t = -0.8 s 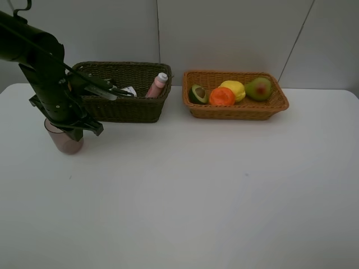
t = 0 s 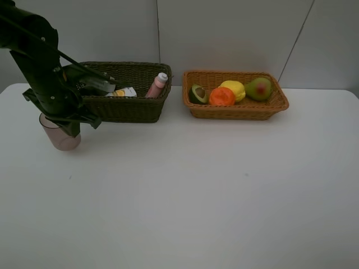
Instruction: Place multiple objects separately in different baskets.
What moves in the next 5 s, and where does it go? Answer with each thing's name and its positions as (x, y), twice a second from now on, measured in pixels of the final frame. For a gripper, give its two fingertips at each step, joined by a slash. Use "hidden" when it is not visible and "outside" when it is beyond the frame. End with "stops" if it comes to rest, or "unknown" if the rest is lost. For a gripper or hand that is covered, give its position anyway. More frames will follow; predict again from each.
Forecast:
translucent pink cup: (61, 132) (58, 122) (71, 100) (86, 62) (102, 48) (112, 55) (122, 61) (126, 70) (128, 82) (126, 90) (126, 94)
black robot gripper: (75, 137)/(72, 135) (74, 127)/(70, 125) (88, 102)/(85, 100) (102, 63)/(98, 62) (116, 49)/(113, 48) (125, 57)/(122, 56) (134, 65)/(131, 63) (139, 68)/(134, 66) (141, 68)/(130, 66) (148, 71)/(127, 66) (148, 72)/(123, 66)

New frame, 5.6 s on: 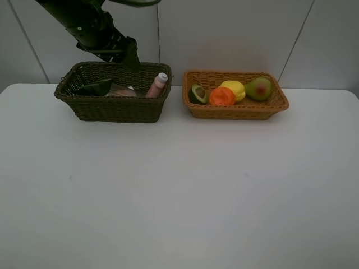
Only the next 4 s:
black robot gripper: (137, 71)/(117, 64) (99, 72)/(84, 70) (50, 101)/(50, 89) outside outside outside outside outside outside

